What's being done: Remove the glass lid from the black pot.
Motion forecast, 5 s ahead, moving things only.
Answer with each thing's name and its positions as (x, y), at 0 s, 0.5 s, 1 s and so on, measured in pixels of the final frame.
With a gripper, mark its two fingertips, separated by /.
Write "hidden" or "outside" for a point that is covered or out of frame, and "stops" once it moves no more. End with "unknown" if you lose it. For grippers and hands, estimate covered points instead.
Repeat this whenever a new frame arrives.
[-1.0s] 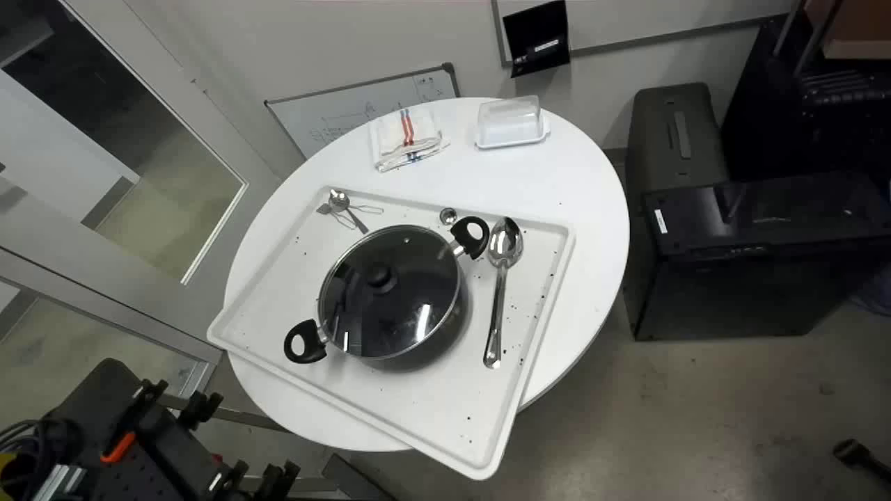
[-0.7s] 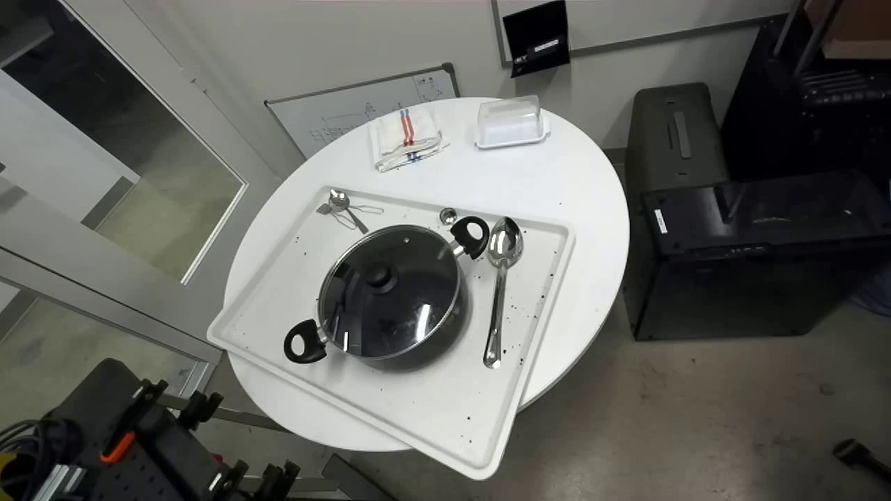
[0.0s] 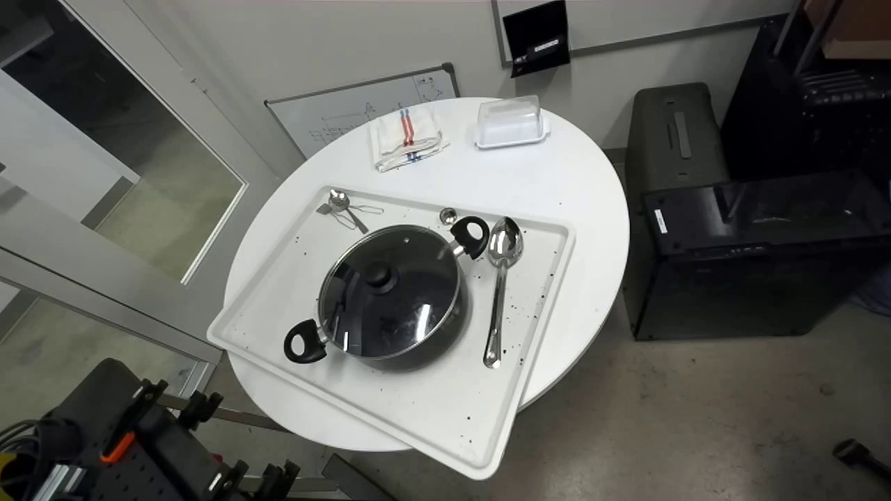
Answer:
gripper: outside (127, 153)/(108, 126) (244, 188)/(216, 159) (315, 239)/(289, 205) (362, 269)/(337, 233) (386, 283)/(362, 250) (393, 285)/(368, 256) (395, 287)/(370, 259) (395, 287)/(372, 261) (391, 282)/(378, 267) (390, 283)/(376, 267)

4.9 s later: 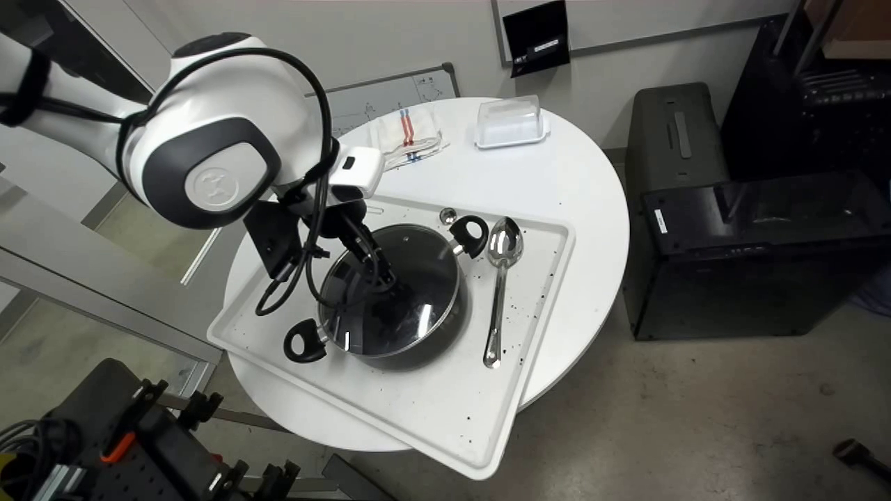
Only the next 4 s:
glass lid with black knob: (387, 288) (368, 280) (339, 270) (300, 260) (281, 256) (287, 259) (305, 267) (315, 282) (316, 283)
gripper: (391, 283)/(378, 267) (375, 274)/(362, 258) (344, 259)/(330, 246) (301, 247)/(286, 241) (276, 240)/(261, 237) (286, 244)/(271, 242) (306, 256)/(291, 253) (319, 272)/(305, 268) (321, 272)/(305, 268)

